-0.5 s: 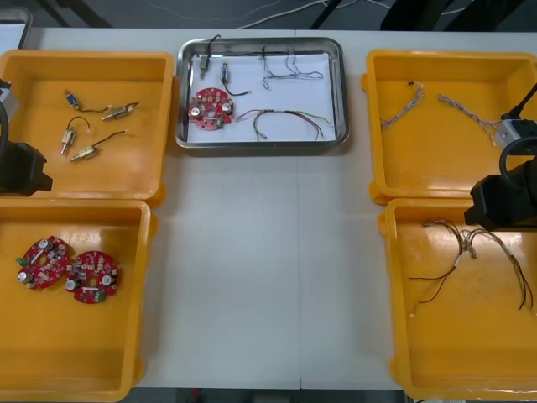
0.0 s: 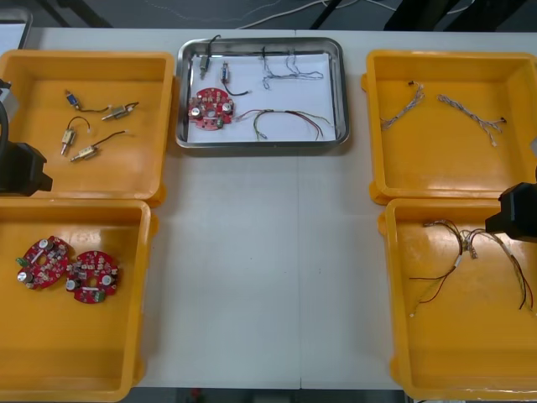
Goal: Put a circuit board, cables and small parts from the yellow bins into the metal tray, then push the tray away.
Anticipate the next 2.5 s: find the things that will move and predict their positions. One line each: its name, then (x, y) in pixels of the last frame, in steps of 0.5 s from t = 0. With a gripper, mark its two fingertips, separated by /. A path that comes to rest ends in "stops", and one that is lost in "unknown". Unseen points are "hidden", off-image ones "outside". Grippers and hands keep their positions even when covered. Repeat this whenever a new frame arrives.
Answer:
robot's right gripper: (488, 230)/(522, 236) (495, 239)/(529, 246) (502, 236)/(535, 239) (500, 239)/(534, 242) stops

